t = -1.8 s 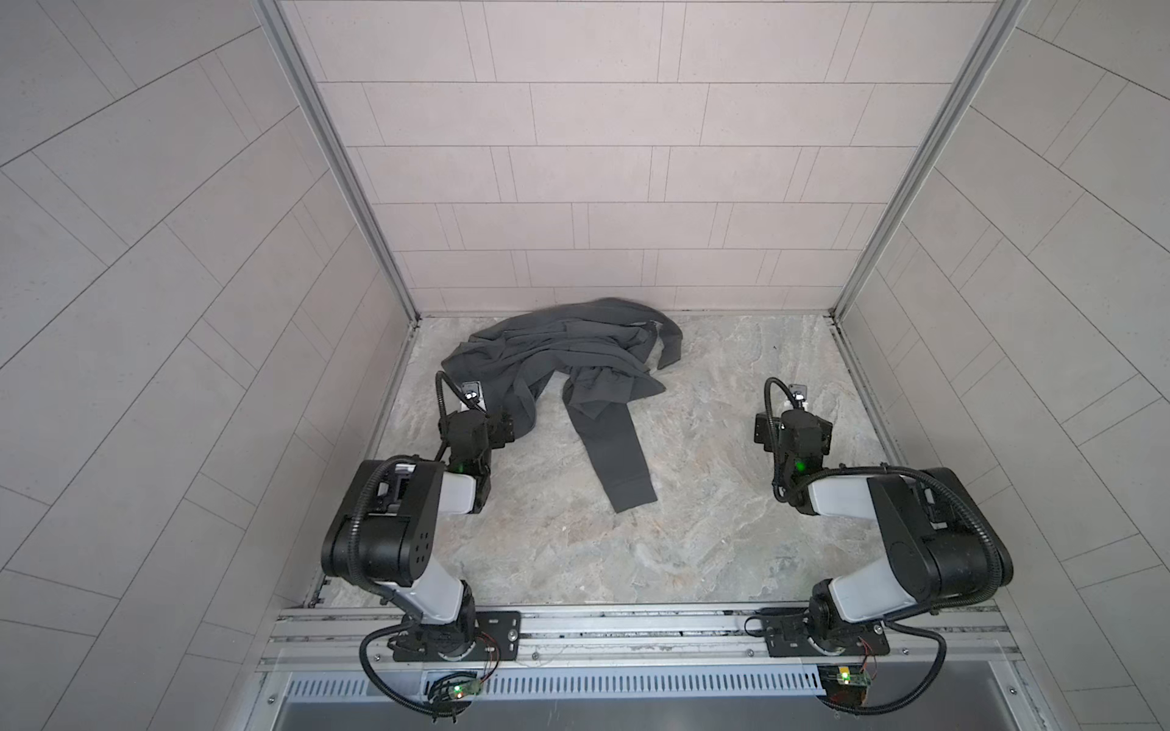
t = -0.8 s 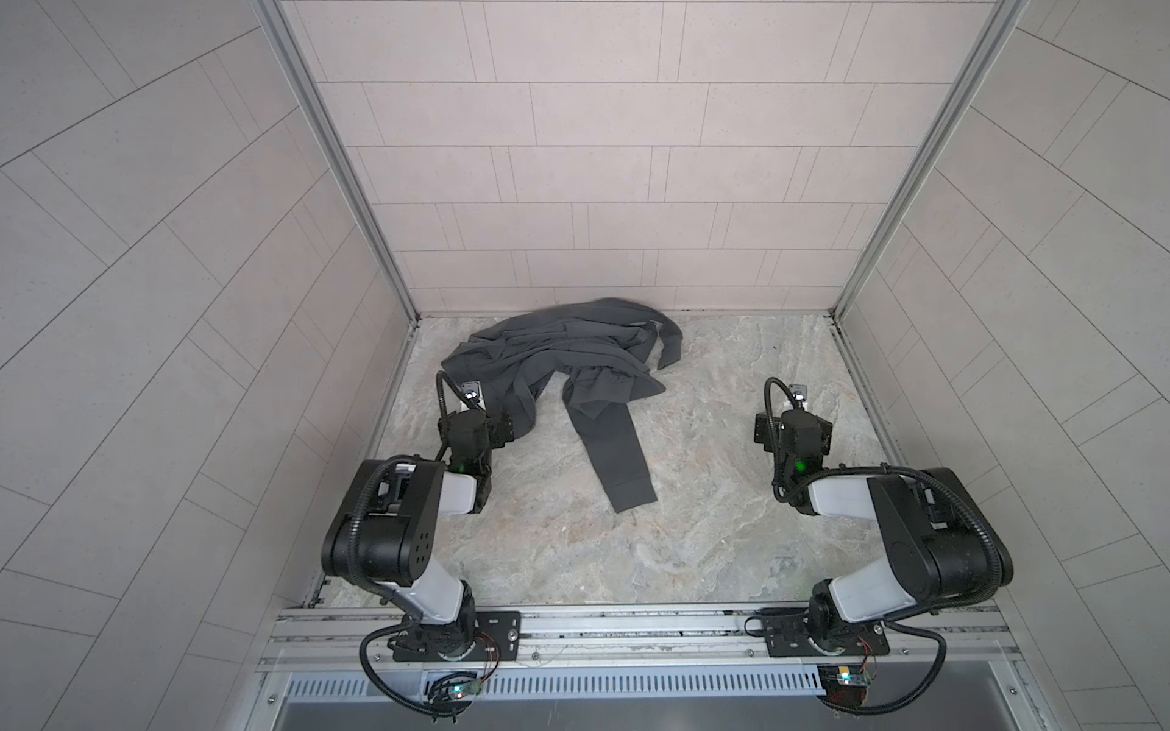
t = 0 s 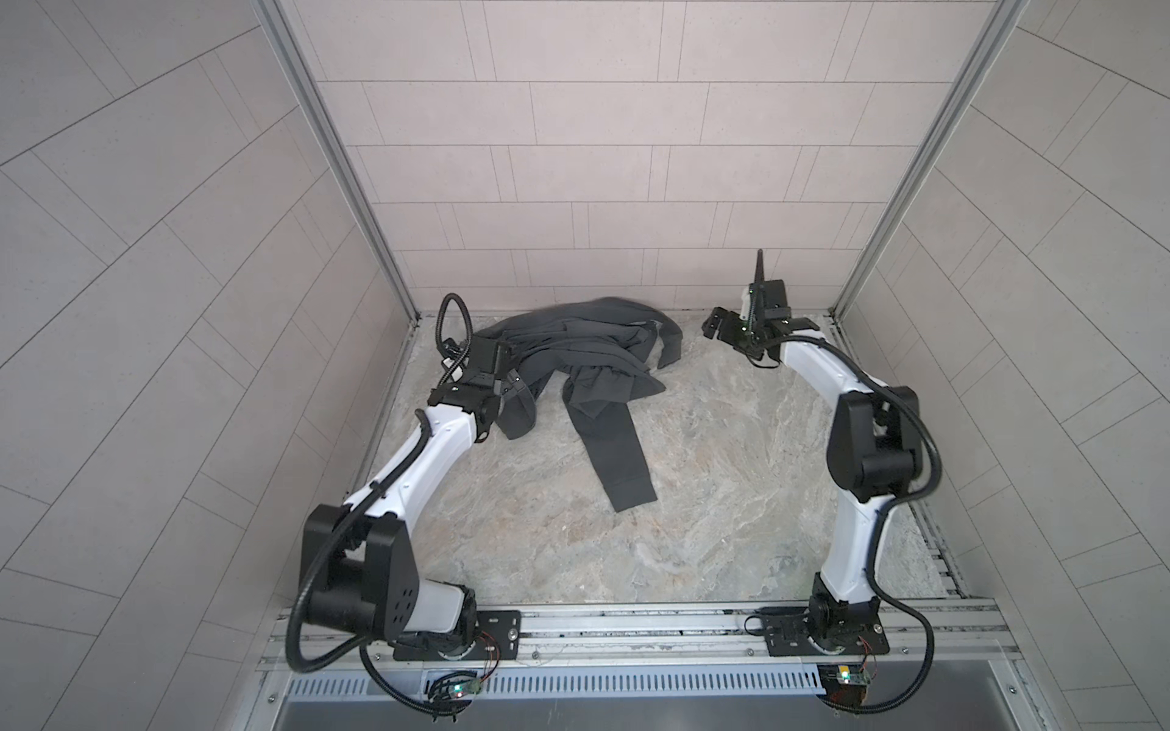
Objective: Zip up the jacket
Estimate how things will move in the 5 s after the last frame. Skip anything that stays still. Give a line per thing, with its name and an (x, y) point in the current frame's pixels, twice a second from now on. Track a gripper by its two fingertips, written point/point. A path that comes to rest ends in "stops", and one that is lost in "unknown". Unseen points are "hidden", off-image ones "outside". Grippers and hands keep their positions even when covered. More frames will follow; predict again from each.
dark grey jacket: (572, 371) (572, 371) (583, 373) (600, 440) stops
left gripper: (512, 376)/(495, 382) (516, 424)/(510, 429) (523, 389)/(517, 393) (503, 389)/(497, 393) (509, 403)/(512, 416) (515, 421)/(526, 440) (520, 449)/(532, 468) (523, 461)/(536, 483) (525, 475)/(537, 498) (530, 497)/(539, 518) (544, 510)/(546, 521)
right gripper: (704, 331)/(717, 311) (667, 340)/(671, 334) (704, 356)/(707, 353) (803, 444)/(806, 439) (745, 387)/(752, 373) (691, 348)/(701, 326) (654, 378)/(659, 357) (666, 384)/(668, 363) (684, 386)/(686, 364) (688, 394)/(691, 372) (681, 408)/(684, 394)

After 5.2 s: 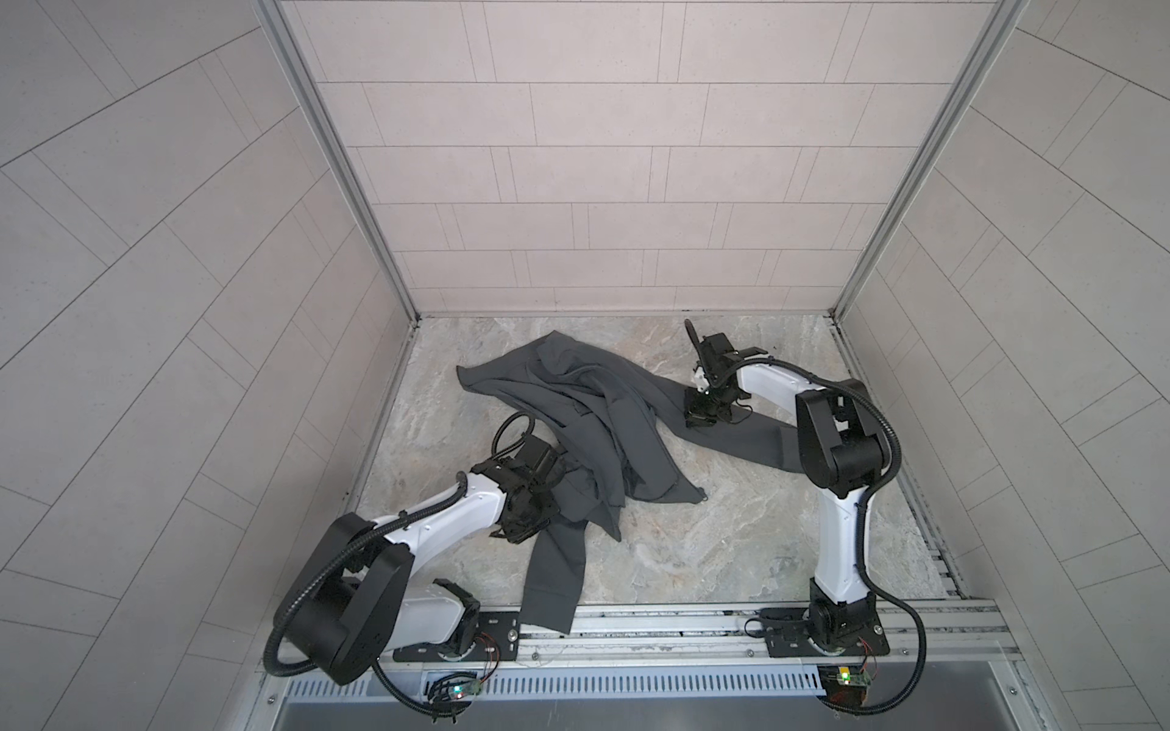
dark grey jacket: (607, 442) (646, 425) (646, 421) (645, 420) (645, 420) (645, 420) (682, 437) (700, 446) stops
left gripper: (547, 512)/(547, 517) (523, 452)/(523, 457) (485, 412)/(485, 419) (516, 387)/(525, 411) (532, 437)/(541, 455) (545, 437)/(554, 457) (558, 428)/(567, 452) (563, 432)/(575, 458) (598, 438)/(607, 462) (645, 447)/(655, 468) (664, 464)/(670, 480)
right gripper: (689, 415)/(691, 408) (768, 415)/(772, 408) (751, 389)/(768, 370) (684, 459)/(693, 431) (649, 473)/(660, 451) (662, 473)/(665, 468) (698, 412)/(702, 406) (657, 401)/(662, 395) (697, 426)/(701, 416) (718, 465)/(726, 444) (706, 479)/(714, 461)

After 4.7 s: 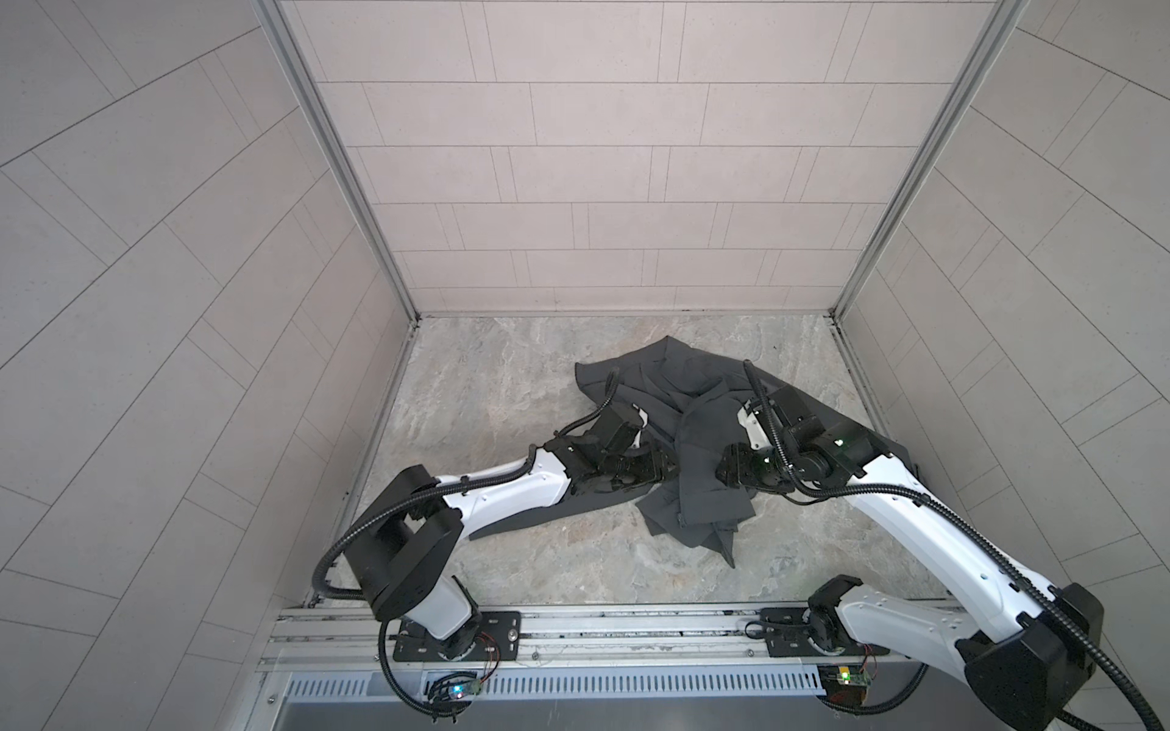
dark grey jacket: (697, 444) (688, 440) (663, 431) (596, 414) (579, 415) stops
left gripper: (664, 453)/(673, 473) (664, 474)/(668, 486) (647, 486)/(647, 491) (601, 475)/(601, 481) (607, 478)/(607, 483) (624, 475)/(624, 480) (633, 466)/(633, 471) (642, 461)/(642, 466) (650, 453)/(651, 459) (655, 446)/(657, 452) (658, 442)/(660, 450)
right gripper: (717, 475)/(726, 453) (697, 483)/(703, 468) (664, 482)/(667, 473) (616, 456)/(618, 449) (623, 454)/(625, 447) (633, 459)/(634, 452) (640, 462)/(640, 455) (649, 460)/(649, 451) (658, 462)/(660, 451) (663, 469)/(664, 457) (667, 474)/(667, 464)

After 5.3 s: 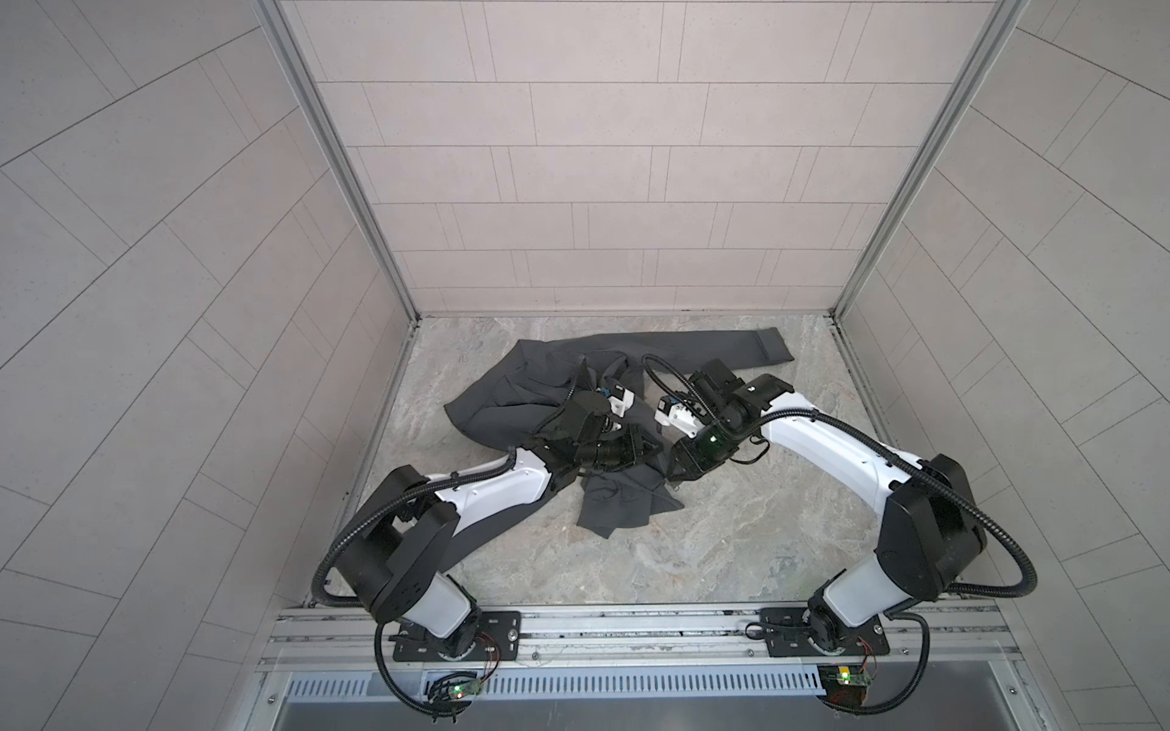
left gripper: (658, 442)/(660, 451) (651, 437)/(656, 457) (616, 450)/(620, 467) (585, 454)/(588, 466) (585, 393)/(581, 398) (567, 371)/(561, 375) (528, 369)/(521, 373) (598, 410)/(576, 410) (550, 476)/(523, 479) (548, 485)/(531, 486) (532, 481)/(525, 482)
right gripper: (669, 475)/(669, 468) (673, 475)/(673, 470) (685, 474)/(686, 469) (700, 473)/(702, 468) (729, 473)/(731, 468) (750, 468)/(751, 462) (750, 470)/(751, 464) (751, 470)/(753, 464) (736, 463)/(738, 457) stops

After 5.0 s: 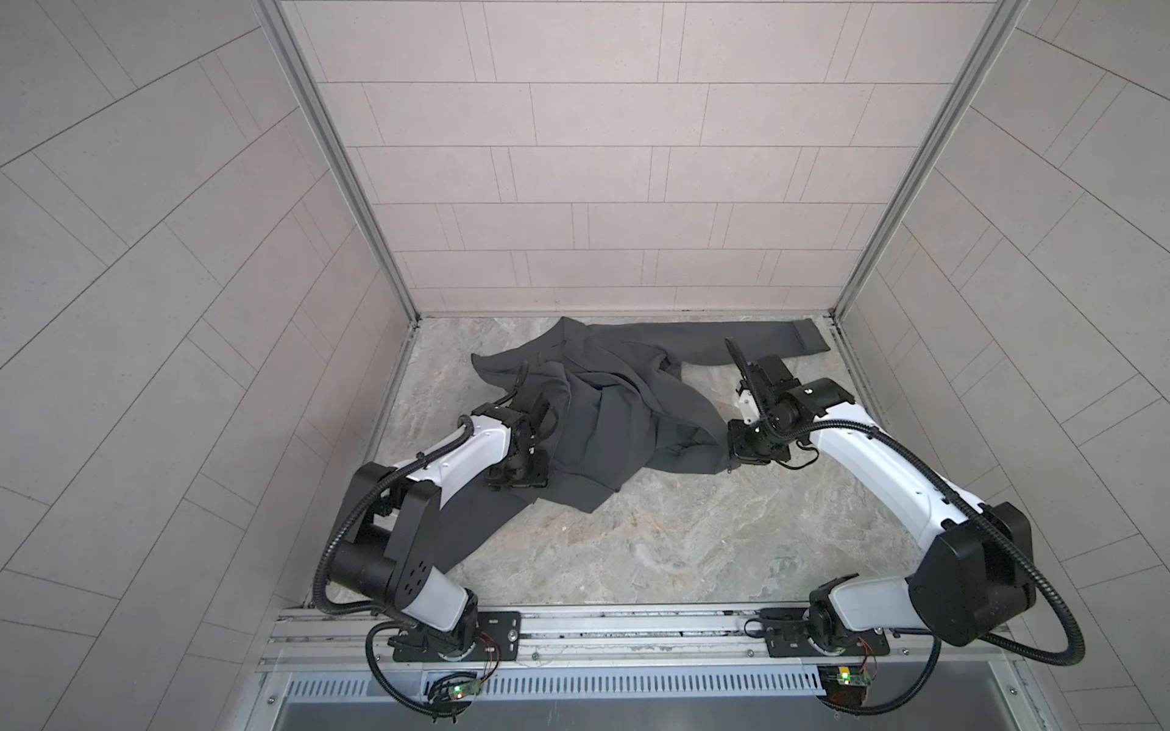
left gripper: (532, 481)/(525, 482) (532, 482)/(526, 484) (532, 484)/(526, 486) (557, 458)/(554, 461) (582, 431)/(581, 436) (596, 418)/(596, 424) (596, 428)/(596, 433) stops
right gripper: (729, 459)/(731, 453) (731, 459)/(733, 453) (735, 459)/(737, 453) (696, 443)/(698, 438) (658, 428)/(658, 422) (625, 424)/(625, 418) (619, 427)/(619, 421) (614, 431)/(614, 425) stops

